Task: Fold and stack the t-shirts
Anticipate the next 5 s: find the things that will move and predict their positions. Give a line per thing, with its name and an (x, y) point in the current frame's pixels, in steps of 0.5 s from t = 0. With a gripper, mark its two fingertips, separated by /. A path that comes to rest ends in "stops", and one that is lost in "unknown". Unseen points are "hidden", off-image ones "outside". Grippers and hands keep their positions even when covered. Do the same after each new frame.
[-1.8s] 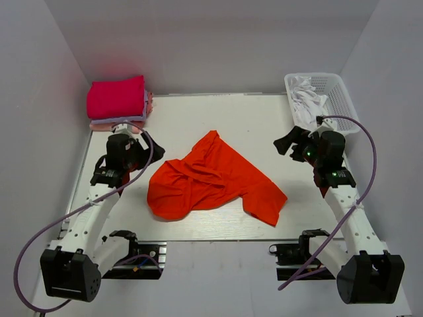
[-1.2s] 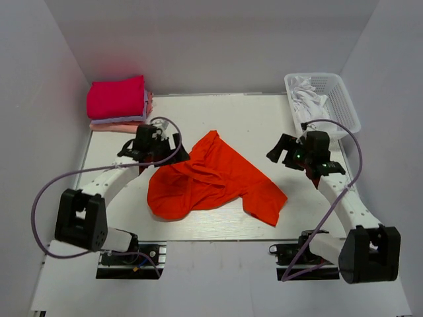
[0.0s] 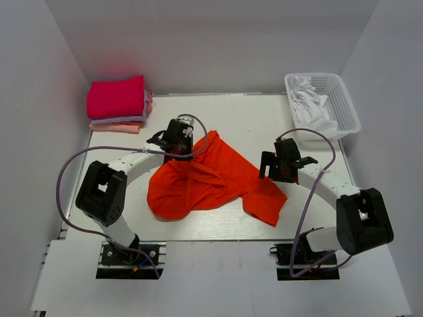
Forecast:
orange t-shirt: (213, 181) (212, 180) (216, 175) (225, 142) (233, 136) (238, 158) (233, 169) (225, 173) (220, 166) stops
robot's left gripper: (192, 157)/(192, 157) (193, 150)/(193, 150) (189, 147)/(189, 147) (162, 110)/(162, 110) (137, 106)/(137, 106) (131, 124)/(131, 124) (159, 127)/(159, 127) (174, 145)/(174, 145) (162, 133)/(180, 131) (154, 139)/(173, 135) (181, 154)/(200, 153)
robot's right gripper: (260, 176)/(279, 179) (265, 182)/(272, 183) (272, 172)/(272, 172) (303, 129)/(303, 129) (346, 111)/(346, 111) (374, 128)/(374, 128) (338, 130)/(338, 130) (291, 140)/(291, 140) (281, 122)/(285, 123) (261, 116)/(281, 116) (256, 145)/(275, 146)

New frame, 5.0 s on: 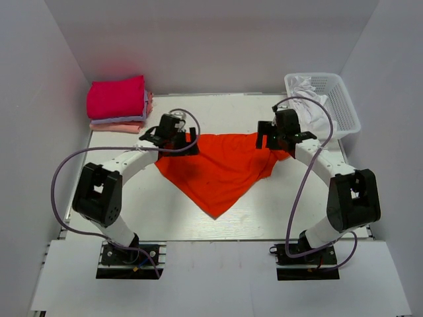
orange t-shirt: (219, 164) (215, 166) (210, 168) (207, 169) (206, 168) (206, 168) (206, 168) (206, 168) (206, 168) (211, 165) (235, 153)
robot's left gripper: (179, 153)/(198, 151) (197, 169)/(215, 170) (183, 168)/(202, 167) (168, 161)/(188, 160) (195, 202)/(215, 207) (177, 217)/(199, 220) (181, 216)/(201, 219) (189, 213)/(189, 213) (189, 209)/(189, 209) (189, 172)/(189, 172) (160, 125)/(160, 125)
robot's right gripper: (257, 143)/(276, 144) (248, 148)/(265, 150) (239, 167)/(256, 169) (237, 169)/(255, 168) (258, 169)/(278, 170) (264, 170)/(284, 173) (266, 173)/(286, 176) (263, 175)/(282, 178) (270, 169)/(270, 169) (277, 144)/(277, 144) (318, 95)/(318, 95)

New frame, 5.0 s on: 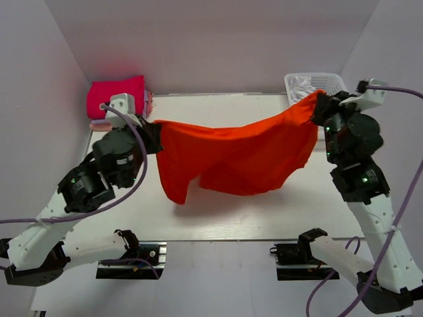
orange t-shirt: (237, 153) (254, 166) (276, 186) (251, 188) (236, 165) (230, 157) (224, 154) (220, 151) stops
robot's left gripper: (159, 123)/(159, 123) (144, 124)/(144, 124) (141, 141)/(141, 141) (171, 134)/(171, 134) (168, 127)/(168, 127) (171, 114)/(171, 114) (162, 103)/(162, 103) (163, 101)/(163, 101) (155, 104)/(173, 100) (160, 156)/(179, 151) (156, 177)/(173, 171)
robot's right gripper: (321, 93)/(321, 93) (385, 84)/(385, 84) outside (330, 104)/(330, 104) (302, 94)/(302, 94) (282, 93)/(282, 93) (272, 81)/(272, 81) (261, 81)/(261, 81) (248, 83)/(265, 77) (249, 132)/(267, 132) (250, 162)/(268, 164)

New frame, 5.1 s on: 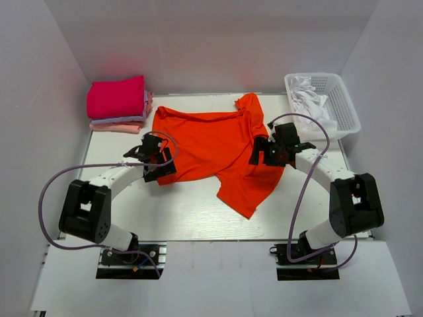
robot's left gripper: (157, 178)/(174, 172) (167, 176)/(167, 176) (171, 155)/(171, 155) (181, 136)/(183, 136) (157, 141)/(176, 138) (149, 154)/(165, 149) (157, 149)/(171, 146) (162, 150)/(173, 148) (166, 151)/(167, 151) (164, 149)/(164, 149) (156, 151)/(156, 151)

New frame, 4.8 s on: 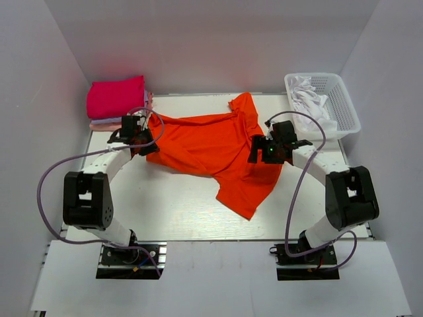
orange t-shirt: (217, 153) (215, 154) (214, 155) (214, 155) (214, 155) (213, 153) (210, 149) (206, 137) (233, 120) (256, 128) (248, 160)
robot's left gripper: (158, 149)/(158, 149) (155, 156)/(155, 156) (154, 158)/(154, 158) (155, 160)/(155, 160) (156, 161)/(156, 161) (155, 158)/(155, 158) (155, 157)/(155, 157) (149, 120)/(149, 120) (117, 78)/(117, 78) (103, 90)/(103, 90) (84, 107)/(84, 107)
robot's right gripper: (249, 160)/(266, 161) (268, 169)/(286, 173) (269, 177)/(280, 181) (250, 203)/(262, 206) (238, 215)/(254, 218) (247, 215)/(247, 215) (246, 189)/(246, 189) (266, 127)/(266, 127) (347, 48)/(347, 48) outside outside

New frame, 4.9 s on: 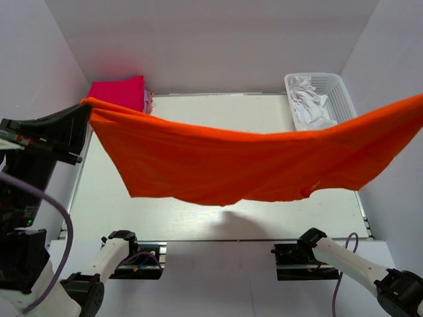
orange t-shirt: (251, 157) (239, 172) (228, 181) (226, 168) (223, 165) (224, 162) (224, 160) stops
robot's left gripper: (85, 100)/(85, 100) (101, 118)/(101, 118) (144, 129)/(144, 129) (151, 125)/(151, 125) (157, 110)/(157, 110) (160, 103)/(172, 98) (157, 108)/(173, 102) (146, 165)/(163, 156) (155, 170)/(162, 166) (159, 169)/(159, 169) (166, 143)/(166, 143)
robot's right gripper: outside outside (311, 106)/(311, 106) (294, 105)/(294, 105) (285, 92)/(285, 92) (274, 84)/(274, 84) (254, 85)/(274, 82) (248, 140)/(267, 140) (246, 166)/(265, 165) (248, 171)/(266, 171) (251, 173)/(270, 173)

